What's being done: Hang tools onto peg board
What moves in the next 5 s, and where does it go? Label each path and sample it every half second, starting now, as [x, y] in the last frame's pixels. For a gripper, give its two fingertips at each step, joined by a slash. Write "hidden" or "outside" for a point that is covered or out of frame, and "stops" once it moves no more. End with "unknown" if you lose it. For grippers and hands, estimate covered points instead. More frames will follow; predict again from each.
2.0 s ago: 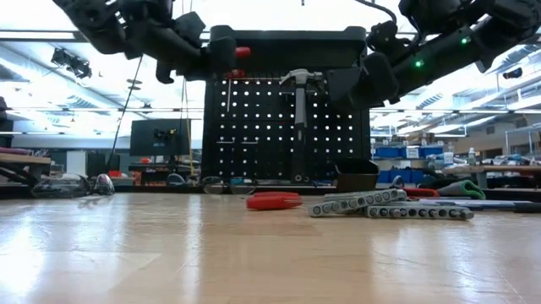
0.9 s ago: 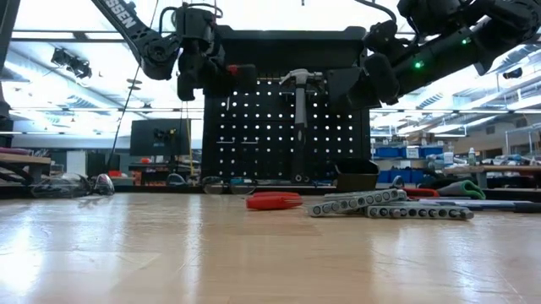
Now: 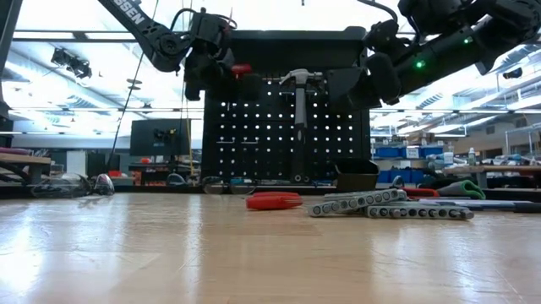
red T-handle hex key: [270, 195] [270, 195] [270, 195] [270, 195] [269, 195] [262, 195] [260, 195] [262, 187] [266, 172] [284, 102] [303, 68]
robot's left gripper: [237, 103]/[238, 103] [234, 103]/[243, 104] [239, 90]/[248, 94] [267, 147]/[277, 146] [260, 191]/[268, 194] [248, 183]/[255, 189] [253, 189]/[255, 192] [252, 205]/[253, 205] [259, 183]/[259, 183] [276, 105]/[276, 105] [296, 71]/[296, 71]
robot's right gripper: [331, 108]/[336, 108] [331, 107]/[336, 108] [333, 111]/[338, 112] [333, 112]/[337, 112] [332, 110]/[336, 110] [332, 109]/[336, 109] [333, 110]/[337, 110] [331, 107]/[335, 107] [332, 108]/[335, 108] [321, 76]/[323, 90] [318, 63]/[320, 76]

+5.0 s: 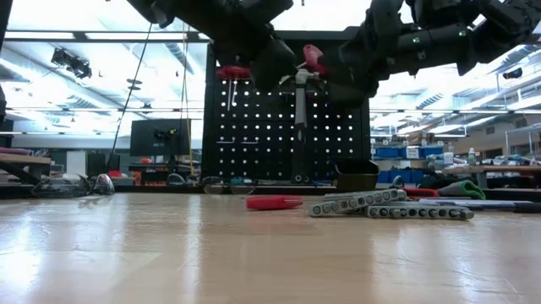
red T-handle hex key: [304, 66] [307, 66] [310, 67] [310, 67] [310, 66] [289, 82] [267, 73] [263, 74] [263, 79] stops
robot's left gripper: [296, 70]/[296, 70] [306, 63]/[306, 63] [296, 66]/[299, 68] [283, 92]/[289, 97] [287, 95]/[287, 95] [271, 117]/[271, 117] [265, 96]/[265, 96] [259, 85]/[259, 85] [263, 99]/[263, 99] [265, 109]/[270, 108] [255, 133]/[264, 135]
robot's right gripper: [318, 61]/[319, 75] [313, 52]/[314, 57] [313, 58]/[314, 61] [314, 62]/[315, 65] [314, 60]/[315, 65] [331, 57]/[338, 66] [329, 86]/[335, 92] [322, 75]/[328, 83] [322, 72]/[327, 80] [322, 73]/[327, 81] [325, 82]/[329, 88]

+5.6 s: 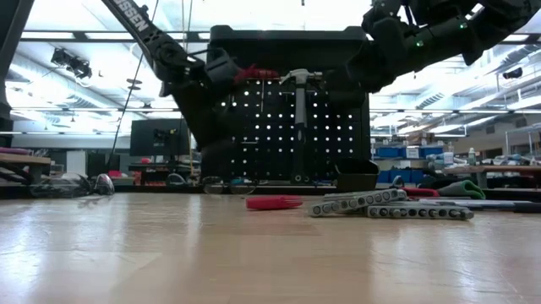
clear safety glasses: [229, 186] [227, 185] [224, 185] [217, 171] [241, 117] [263, 77] [271, 60] [280, 44] [270, 46] [264, 48] [259, 47]
robot's left gripper: [229, 175]/[232, 180] [233, 168]/[237, 173] [227, 183]/[231, 188] [225, 185]/[225, 185] [246, 108]/[246, 108] [277, 40]/[275, 38] [282, 26]/[281, 23] [286, 26]/[286, 24] [289, 31]/[288, 28] [267, 29]/[265, 25] [261, 21]/[258, 16]
robot's right gripper: [326, 80]/[327, 87] [327, 82]/[327, 87] [326, 82]/[326, 87] [326, 82]/[326, 88] [325, 79]/[326, 85] [304, 72]/[306, 79] [300, 43]/[304, 53] [298, 29]/[302, 39] [288, 57]/[292, 63] [318, 48]/[309, 48] [305, 52]/[297, 47]

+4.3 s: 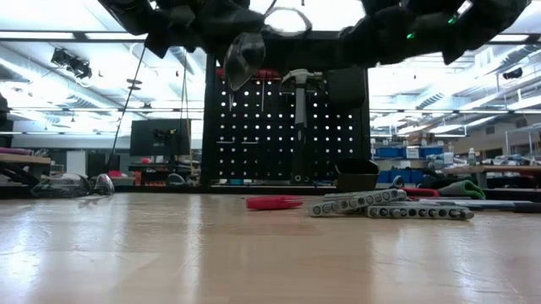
clear safety glasses: [265, 47] [262, 48] [256, 47] [277, 62] [305, 80] [302, 77] [298, 74] [298, 76] [300, 80] [301, 82] [300, 88]
robot's left gripper: [266, 26]/[264, 22] [263, 24]/[261, 19] [259, 21]/[257, 16] [271, 54]/[268, 44] [269, 56]/[270, 47] [253, 76]/[257, 71] [263, 85]/[273, 71] [292, 80]/[312, 67] [290, 95]/[305, 91] [293, 97]/[302, 95] [292, 101]/[301, 100]
robot's right gripper: [312, 52]/[306, 54] [313, 60]/[306, 55] [297, 41]/[287, 35] [289, 57]/[287, 55] [292, 70]/[291, 70] [296, 58]/[295, 58] [287, 38]/[287, 39] [286, 50]/[287, 50] [289, 52]/[290, 51] [288, 51]/[290, 51] [297, 72]/[298, 70]

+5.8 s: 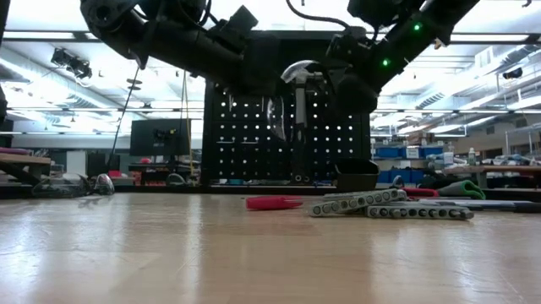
clear safety glasses: [297, 99] [263, 102] [228, 106] [201, 117] [204, 130] [214, 147] [219, 153] [223, 156] [223, 162] stops
robot's left gripper: [283, 93]/[291, 91] [275, 98]/[284, 96] [229, 95]/[239, 96] [191, 112]/[201, 112] [197, 118]/[206, 119] [199, 140]/[209, 141] [211, 148]/[220, 150] [211, 152]/[224, 155] [199, 147]/[217, 153] [162, 156]/[177, 154] [106, 161]/[122, 166]
robot's right gripper: [323, 122]/[327, 114] [322, 101]/[326, 95] [339, 92]/[345, 96] [339, 104]/[347, 106] [337, 101]/[344, 103] [336, 99]/[343, 102] [336, 101]/[343, 103] [337, 101]/[343, 104] [338, 105]/[345, 107] [339, 104]/[344, 107] [336, 97]/[339, 102]

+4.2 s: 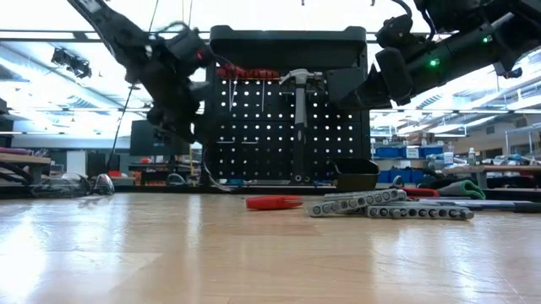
dark-rimmed safety glasses: [74, 186] [74, 186] [74, 186] [92, 186] [126, 184] [198, 122] [245, 48] [262, 61] [274, 61] [282, 67] [294, 80]
robot's left gripper: [195, 143]/[212, 148] [120, 166]/[133, 165] [97, 161]/[112, 169] [106, 187]/[118, 191] [131, 195]/[132, 195] [228, 116]/[229, 115] [259, 41]/[259, 40] [271, 68]/[271, 67] [277, 55]/[274, 52] [281, 53]/[278, 49] [294, 72]/[290, 62]
robot's right gripper: [338, 106]/[345, 108] [337, 100]/[341, 104] [335, 97]/[339, 101] [335, 95]/[339, 100] [335, 95]/[339, 100] [335, 100]/[340, 104] [308, 56]/[316, 60] [292, 64]/[296, 69] [295, 49]/[292, 51] [294, 46]/[291, 45] [294, 55]/[294, 54]

